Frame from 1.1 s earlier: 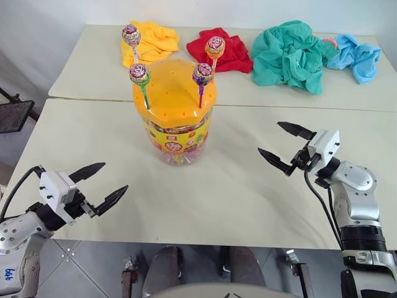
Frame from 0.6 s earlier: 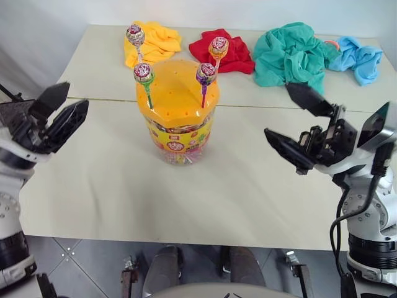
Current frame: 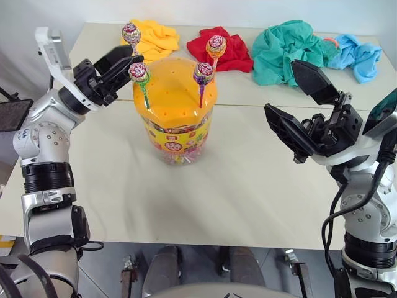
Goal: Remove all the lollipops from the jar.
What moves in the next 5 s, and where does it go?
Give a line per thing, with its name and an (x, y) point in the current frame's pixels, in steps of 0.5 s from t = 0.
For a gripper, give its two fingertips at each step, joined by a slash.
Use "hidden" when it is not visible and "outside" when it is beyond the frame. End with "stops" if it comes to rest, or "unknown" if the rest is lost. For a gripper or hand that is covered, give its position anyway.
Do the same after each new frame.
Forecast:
pink-white lollipop: (132, 40) hidden (68, 170) (96, 157) (95, 158) (94, 158) (94, 158) (95, 158) (90, 160) (85, 163) (85, 163)
green lollipop: (141, 81) (143, 79) (135, 81) (145, 79) (140, 74) (134, 68) (96, 89) (92, 194) (102, 175) (101, 168) (102, 168)
orange lollipop: (216, 52) (221, 50) (210, 50) (218, 49) (219, 49) (218, 48) (215, 48) (217, 49) (211, 49) (203, 48) (232, 53)
purple lollipop: (203, 80) (204, 78) (197, 76) (208, 78) (209, 77) (207, 76) (204, 76) (208, 76) (202, 78) (193, 78) (194, 78)
left gripper: (132, 47)/(143, 57) outside (73, 169)/(76, 171) (51, 148)/(69, 158) (92, 106)/(103, 117) (133, 80)/(139, 86) (114, 92)/(117, 95) (95, 187)/(99, 190) (78, 126)/(87, 140) (75, 90)/(83, 110) (84, 102)/(89, 124)
right gripper: (292, 61)/(265, 105) (285, 65)/(259, 115) (234, 143)/(236, 189) (255, 120)/(250, 166) (271, 101)/(259, 150) (277, 90)/(260, 143) (254, 111)/(245, 165) (231, 141)/(232, 179) (229, 77)/(218, 110) (209, 60)/(197, 81) (225, 68)/(222, 74)

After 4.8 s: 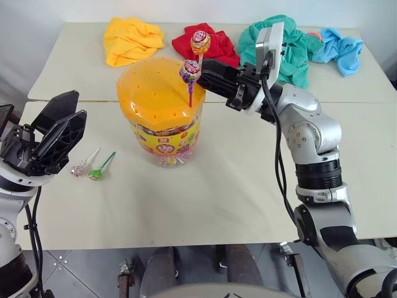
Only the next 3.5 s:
orange lollipop: (200, 48) (279, 60) (277, 121) (273, 147) stops
purple lollipop: (190, 78) (199, 78) (190, 77) (186, 77) (185, 79) (202, 59) (291, 125) (311, 150)
left gripper: (78, 91)/(86, 111) (94, 118)/(94, 143) (101, 130)/(100, 156) (81, 119)/(82, 140) (79, 113)/(81, 133) (87, 114)/(89, 136) (125, 146)/(127, 172) (134, 155)/(138, 181)
right gripper: (196, 62)/(192, 71) (268, 76)/(267, 79) (285, 122)/(280, 136) (252, 93)/(245, 117) (198, 88)/(195, 102) (190, 76)/(188, 80) (288, 132)/(286, 135) (317, 152)/(310, 165)

